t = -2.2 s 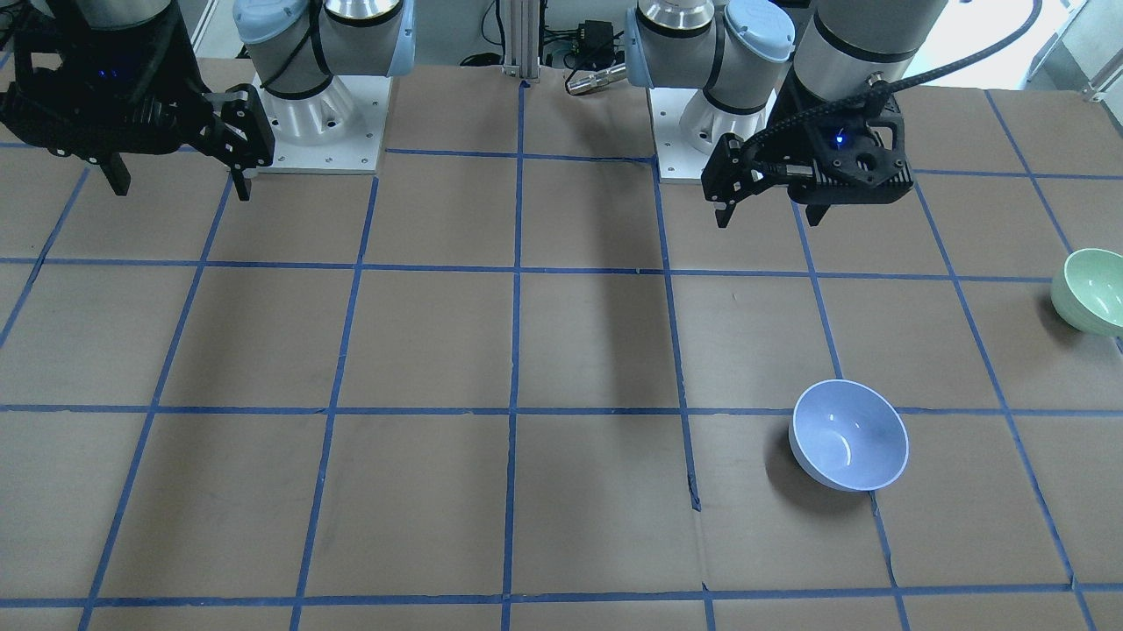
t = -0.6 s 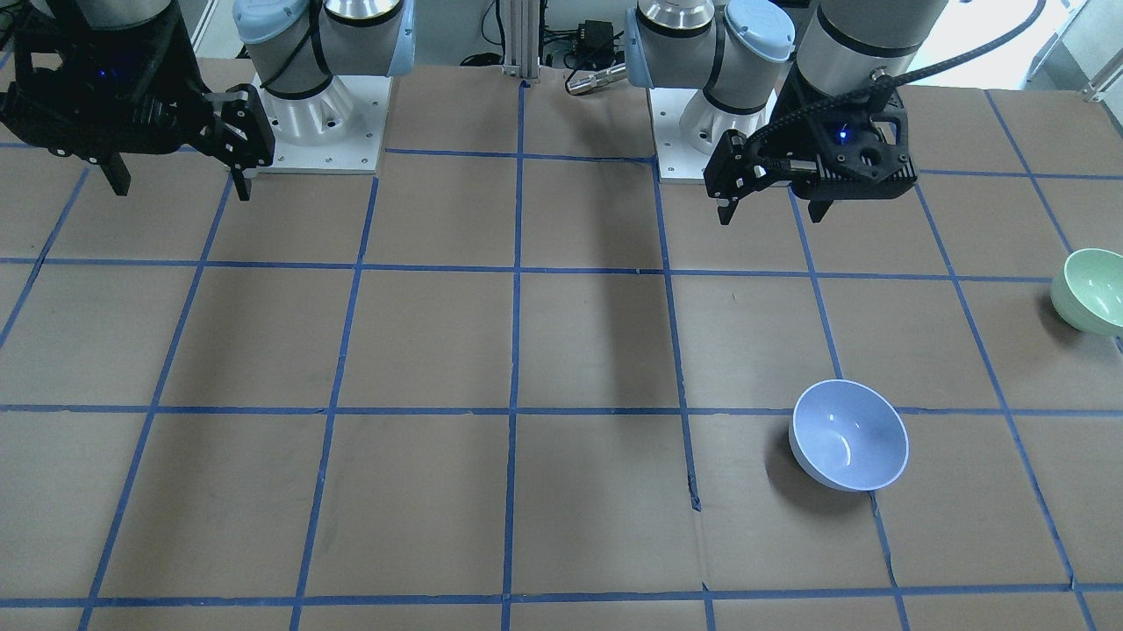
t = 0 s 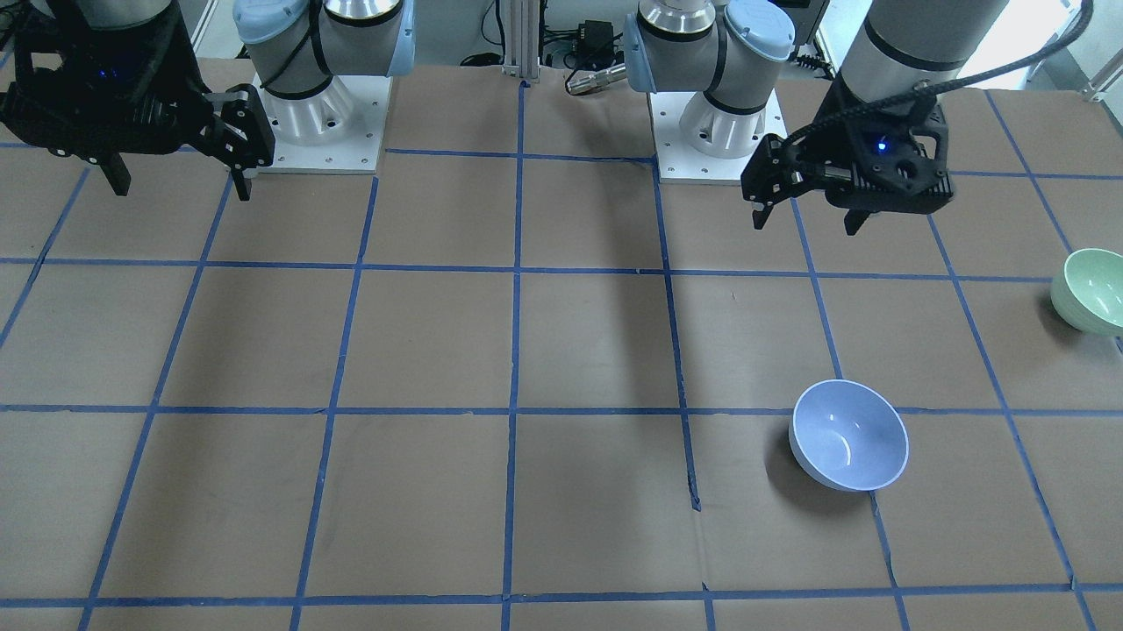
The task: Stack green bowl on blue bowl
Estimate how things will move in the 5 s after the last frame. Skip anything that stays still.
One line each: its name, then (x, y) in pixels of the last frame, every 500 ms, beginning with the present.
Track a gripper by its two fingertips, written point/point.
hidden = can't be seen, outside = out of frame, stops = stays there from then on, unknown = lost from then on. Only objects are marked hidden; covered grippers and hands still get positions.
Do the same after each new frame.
robot's left gripper: (845, 229)/(761, 224) (905, 240)/(820, 223) (983, 243)/(898, 214) (1060, 237)/(979, 201) outside/(1052, 190) outside/(1080, 192) outside/(1089, 188) outside/(1097, 209) outside/(1087, 235) (1118, 289)/(1071, 250) (1100, 297)/(1056, 257)

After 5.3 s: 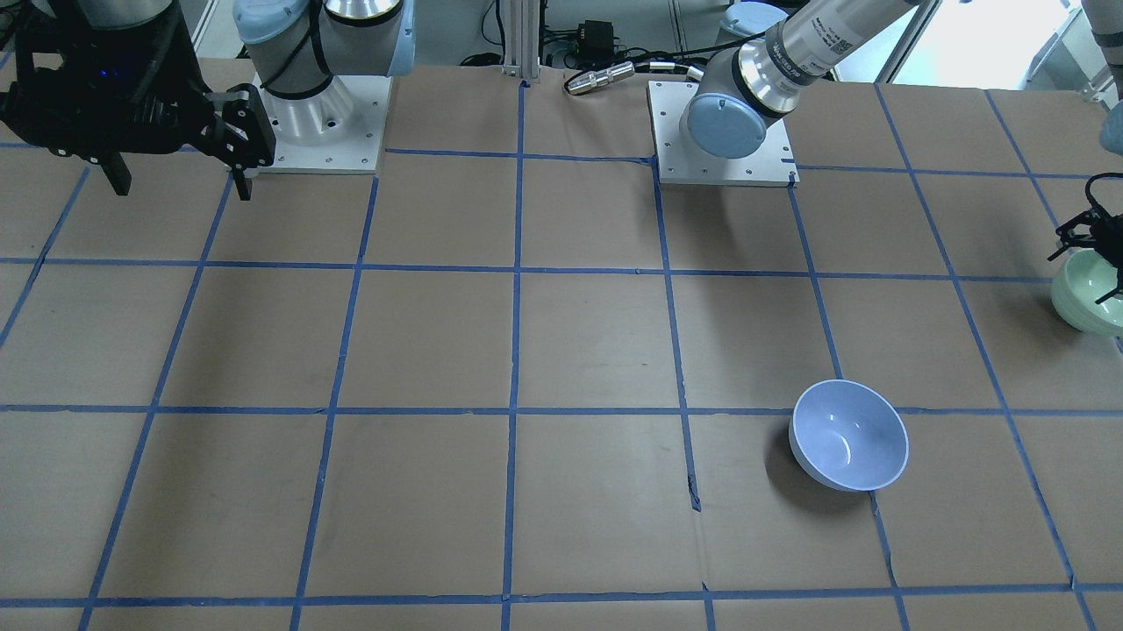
light green bowl: (1095, 293) (1101, 299) (1108, 305) (1112, 308) (1114, 307) (1117, 305) (1121, 322) (1115, 348) (1103, 375) (1004, 409) (915, 414)
robot's left gripper: (1097, 299)/(1053, 260) (1091, 297)/(1060, 270) (1076, 285)/(1072, 282) (1077, 282)/(1074, 279) (1079, 281)/(1075, 277) (1079, 276)/(1076, 274) (1095, 284)/(1093, 281) (1093, 312)/(1090, 309) (1060, 332)/(1056, 329) (944, 366)/(940, 363) (840, 374)/(837, 371)

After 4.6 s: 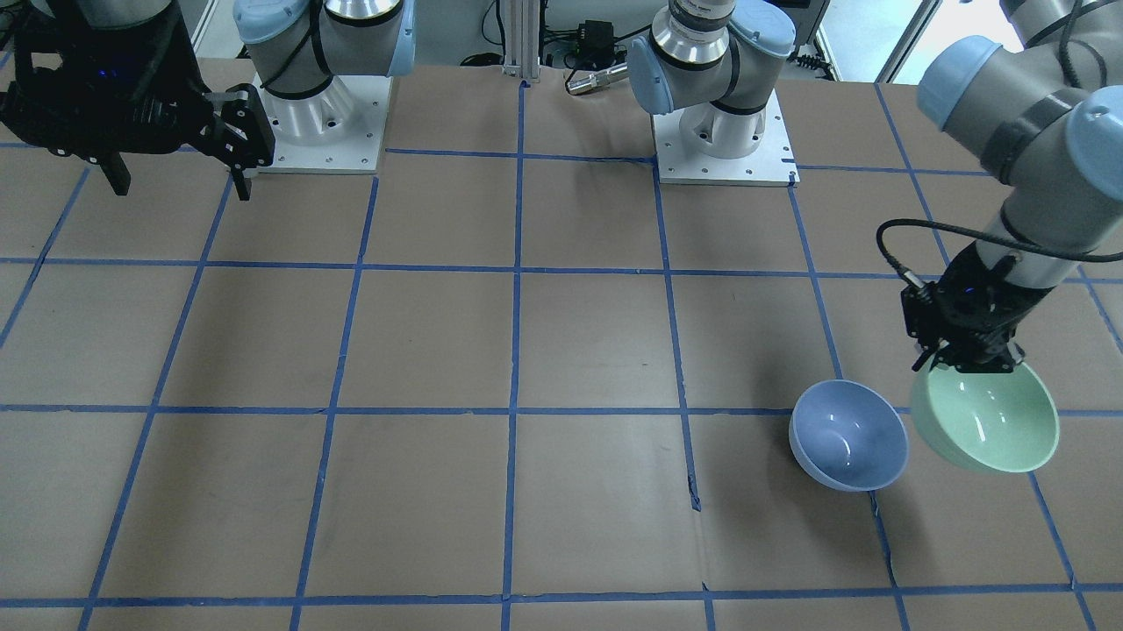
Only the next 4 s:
light green bowl: (984, 415) (899, 414) (873, 429) (858, 441) (856, 436) stops
robot's left gripper: (919, 370)/(915, 368) (834, 374)/(830, 371) (828, 386)/(825, 383) (829, 400)/(811, 387) (825, 402)/(768, 364) (818, 343)/(748, 314) (815, 276)/(736, 259) (796, 220)/(716, 208) (800, 208)/(719, 199)

